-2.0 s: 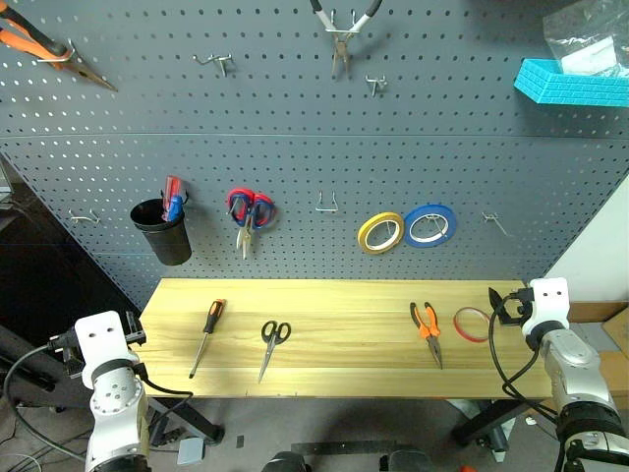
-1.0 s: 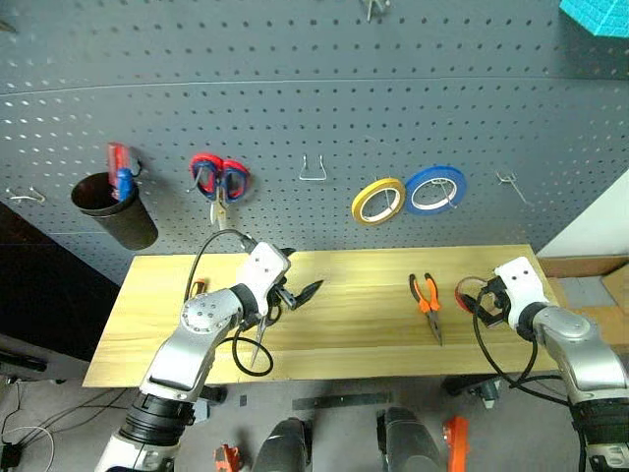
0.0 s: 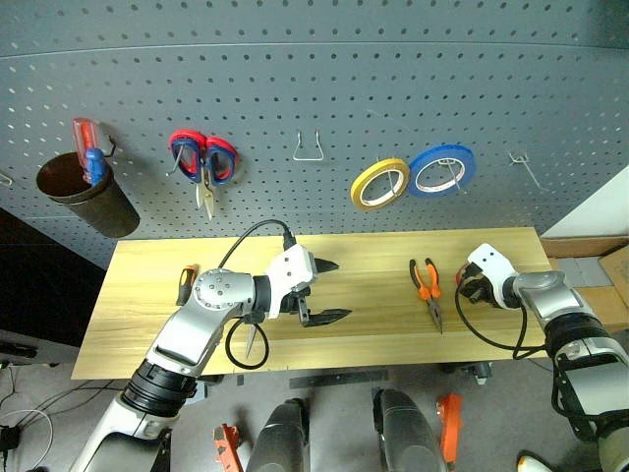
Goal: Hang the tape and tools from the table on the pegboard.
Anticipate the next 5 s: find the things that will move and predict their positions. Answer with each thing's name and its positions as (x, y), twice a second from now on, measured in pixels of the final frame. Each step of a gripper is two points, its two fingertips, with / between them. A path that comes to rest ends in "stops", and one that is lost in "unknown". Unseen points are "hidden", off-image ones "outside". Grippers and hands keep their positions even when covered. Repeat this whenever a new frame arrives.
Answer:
red tape roll: (477, 280) (497, 272) (528, 201) (540, 171) (517, 178) (503, 167) (503, 168) (499, 167) (494, 168) (491, 165) (500, 170)
orange and black pliers: (429, 291) (426, 288) (423, 285) (424, 286) (422, 286) (420, 285) (419, 285) (415, 284) (402, 277) (357, 258) (298, 145)
left gripper: (340, 266)/(353, 312) (347, 260)/(360, 307) (366, 227)/(383, 277) (374, 198)/(399, 244) (365, 194)/(389, 237) (322, 232)/(340, 275) (303, 247)/(315, 288) (306, 247)/(320, 289) (298, 245)/(314, 286) (254, 240)/(283, 271) (216, 230)/(255, 254)
right gripper: (461, 286)/(480, 270) (477, 283)/(487, 276) (492, 218)/(501, 216) (505, 190)/(513, 186) (480, 207)/(495, 203) (429, 260)/(471, 253) (401, 279)/(441, 272) (400, 283)/(429, 276) (397, 282)/(412, 277) (352, 270)/(368, 263) (291, 168)/(317, 159)

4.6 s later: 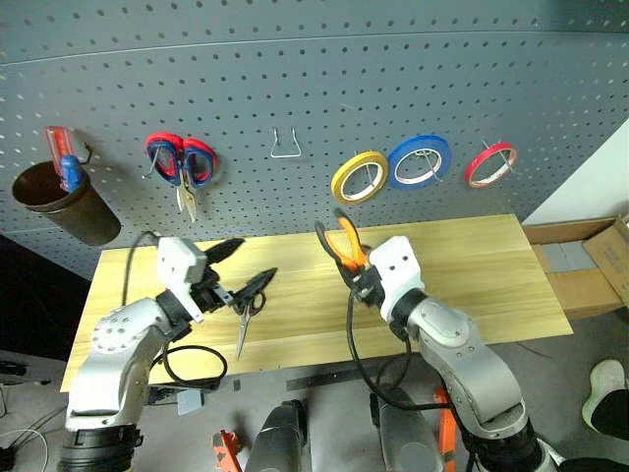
red tape roll: (490, 164) (502, 171) (518, 179) (518, 179) (517, 179) (515, 178) (512, 177) (508, 177) stops
orange and black pliers: (348, 255) (286, 118) (222, 76) (268, 78) (288, 107) (302, 118) (317, 129) (325, 136) stops
black-handled scissors: (247, 320) (251, 316) (258, 311) (258, 311) (258, 311) (258, 309) (257, 308) (257, 308) (257, 308) (257, 308) (253, 296)
black and orange screwdriver: (171, 307) (176, 302) (185, 298) stops
left gripper: (245, 239)/(277, 267) (208, 228)/(250, 251) (205, 199)/(250, 224) (215, 190)/(259, 217) (215, 194)/(259, 218) (218, 207)/(261, 229) (220, 221)/(262, 239) (229, 255)/(267, 268) (222, 307)/(260, 317) (234, 312)/(270, 314) (243, 301)/(259, 302)
right gripper: (343, 267)/(360, 261) (278, 144)/(307, 134) (219, 106)/(247, 95) (264, 109)/(290, 98) (286, 133)/(313, 121) (315, 134)/(352, 114) (344, 136)/(392, 106) (358, 175)/(404, 143) (327, 294)/(356, 259) (320, 298)/(347, 258) (326, 291)/(351, 248)

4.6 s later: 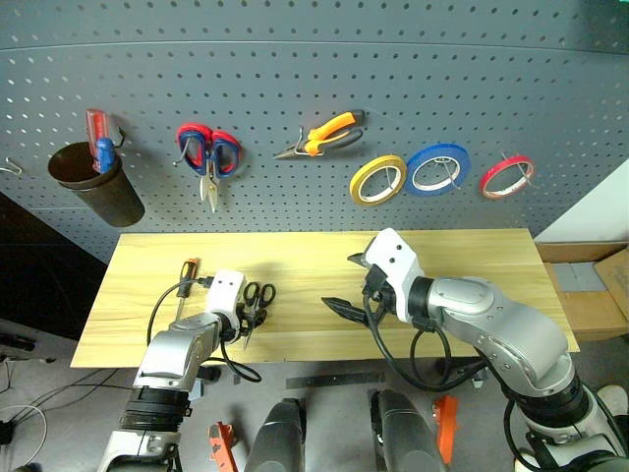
red tape roll: (506, 176) (504, 175) (502, 174) (505, 175) (509, 177) (511, 178) (509, 177) (507, 176) (506, 171) (505, 162) (505, 161)
orange and black pliers: (323, 136) (320, 136) (317, 136) (321, 136) (324, 136) (328, 136) (326, 136) (323, 135) (318, 131) (312, 123) (310, 122)
black-handled scissors: (257, 308) (253, 293) (243, 269) (228, 240) (213, 210) (201, 186) (201, 179) (200, 174) (195, 172) (183, 166) (178, 166)
black and orange screwdriver: (183, 296) (181, 298) (179, 299) (181, 298) (182, 297) (184, 296) (183, 296) (181, 296) (175, 297) (173, 293) (146, 286)
left gripper: (241, 311)/(265, 312) (243, 298)/(258, 299) (239, 274)/(246, 275) (224, 246)/(231, 248) (209, 218)/(217, 220) (198, 195)/(206, 197) (178, 238)/(209, 239) (159, 275)/(206, 276) (148, 283)/(188, 285) (170, 274)/(198, 273) (143, 265)/(163, 265)
right gripper: (320, 298)/(347, 258) (327, 289)/(352, 246) (329, 280)/(352, 232) (331, 269)/(354, 221) (333, 257)/(356, 210) (335, 248)/(358, 201) (322, 250)/(345, 200) (305, 253)/(332, 203) (284, 260)/(317, 219) (283, 264)/(313, 224) (285, 262)/(310, 214)

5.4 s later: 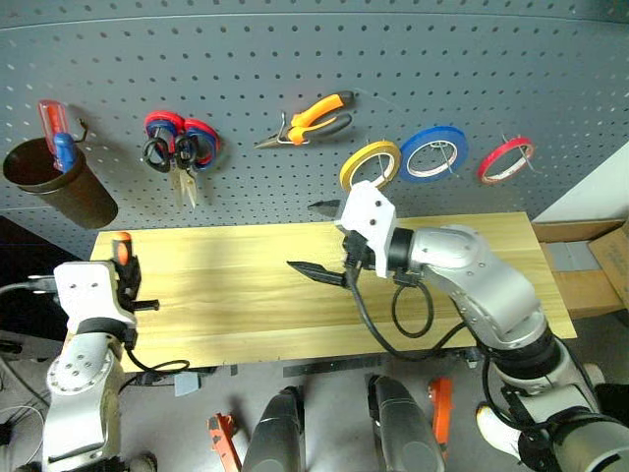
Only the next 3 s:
red tape roll: (505, 160) (520, 181) (520, 186) (502, 180) (494, 176) (492, 179) (484, 185)
orange and black pliers: (309, 121) (336, 132) (339, 136) (322, 137) (315, 137) (316, 141) (313, 151)
black-handled scissors: (175, 165) (210, 166) (215, 167) (199, 171) (191, 173) (196, 176) (201, 186)
black and orange screwdriver: (124, 280) (53, 183) (31, 76) (45, 82) (51, 138) (75, 171) (94, 187)
left gripper: (122, 258)/(135, 258) (47, 163)/(65, 163) (24, 55)/(42, 52) (35, 61)/(55, 57) (19, 94)/(57, 78) (69, 135)/(129, 113) (228, 226)/(274, 236)
right gripper: (287, 262)/(308, 206) (282, 264)/(295, 201) (279, 255)/(293, 191) (284, 253)/(299, 190) (290, 255)/(304, 194) (309, 259)/(328, 204) (353, 271)/(381, 231)

